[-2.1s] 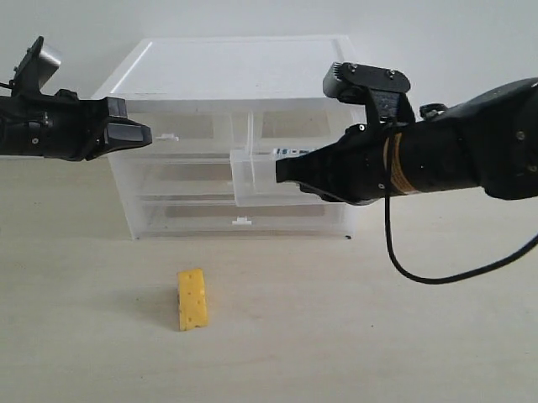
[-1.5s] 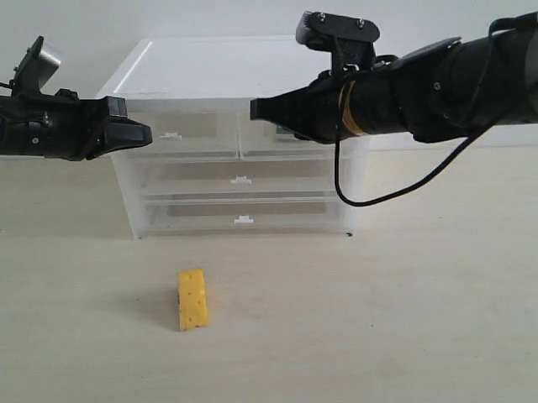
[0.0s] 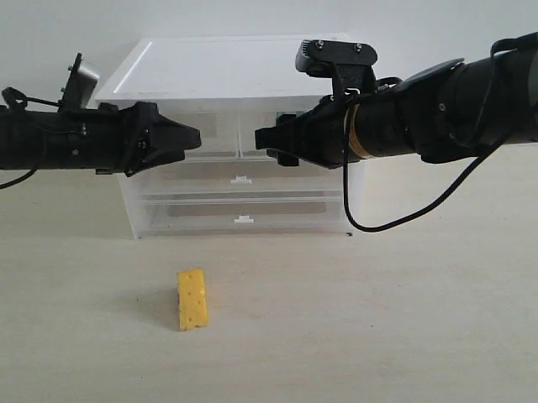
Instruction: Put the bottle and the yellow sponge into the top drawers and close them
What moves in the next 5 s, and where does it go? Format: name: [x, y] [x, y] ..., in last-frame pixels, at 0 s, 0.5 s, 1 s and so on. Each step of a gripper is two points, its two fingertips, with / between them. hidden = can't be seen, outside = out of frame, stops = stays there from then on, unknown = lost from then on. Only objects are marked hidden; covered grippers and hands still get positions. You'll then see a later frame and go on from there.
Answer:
small clear plastic drawer: [179, 134] [179, 134] [179, 134] [178, 135] [175, 142] [169, 156] [164, 167] stops
robot's left gripper: [183, 152]/[199, 139] [175, 172]/[179, 151] [175, 147]/[178, 126] [176, 143]/[177, 140] [176, 158]/[176, 155] [168, 187]/[169, 185] [168, 206]/[168, 204] [167, 210]/[170, 204] [149, 243]/[158, 230] [103, 282]/[121, 271] [88, 293]/[109, 282]
robot's right gripper: [267, 146]/[308, 145] [269, 146]/[310, 144] [266, 154]/[305, 151] [263, 152]/[303, 150] [261, 151]/[301, 149] [261, 151]/[301, 149] [256, 148]/[295, 147] [266, 187]/[307, 187] [198, 289]/[242, 276] [163, 296]/[208, 285] [164, 303]/[191, 296]

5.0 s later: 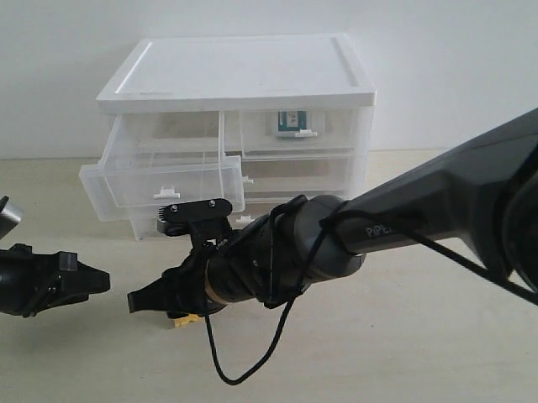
yellow sponge: [185, 302] [91, 341] [90, 226] [166, 100] [160, 131] [154, 163] [154, 159] [152, 141] [149, 128] [157, 127] [165, 126]
small clear plastic drawer: [164, 167] [164, 167] [164, 167] [164, 167] [163, 168] [162, 169] [162, 166] [165, 152] [173, 140] [175, 137] [178, 135]
robot's left gripper: [88, 293]/[109, 282] [88, 289]/[109, 279] [87, 290]/[108, 280] [87, 289]/[108, 278] [86, 288]/[108, 277] [86, 288]/[108, 277] [86, 287]/[108, 276] [86, 287]/[108, 276] [95, 281]/[114, 269] stops
robot's right gripper: [164, 303]/[191, 296] [73, 359]/[101, 349] [39, 171]/[77, 166] [139, 84]/[171, 84] [98, 78]/[147, 78] [81, 235]/[85, 234] [187, 196]/[187, 195] [164, 147]/[165, 147] [165, 100]/[165, 100] [175, 149]/[175, 149] [212, 147]/[212, 147]

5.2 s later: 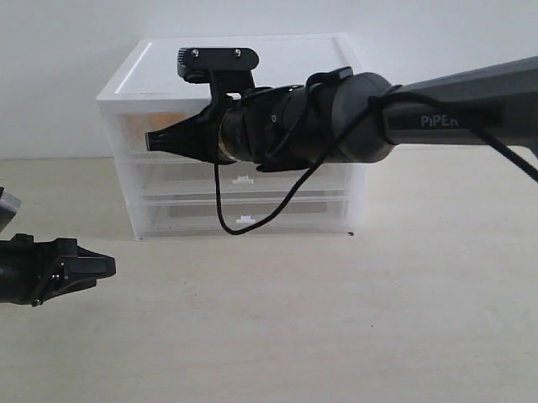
robot's left gripper: [95, 279]/[114, 267] [95, 279]/[114, 267] [95, 277]/[114, 265] [95, 277]/[114, 265] [88, 265]/[108, 254] [74, 101]/[101, 114] outside outside outside outside outside
robot's right gripper: [202, 136]/[203, 136] [239, 144]/[239, 143] [333, 181]/[334, 181] [344, 197]/[345, 197] stops

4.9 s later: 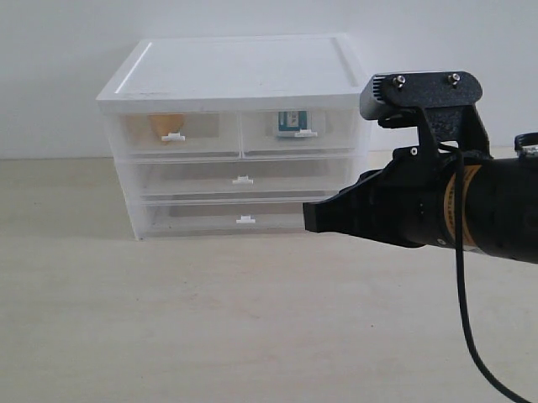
robot's right gripper: [342, 198]/[343, 198] [342, 198]/[343, 198] [342, 198]/[343, 198] [342, 198]/[343, 198] [342, 198]/[343, 198] [389, 140]/[390, 140] outside outside outside outside outside

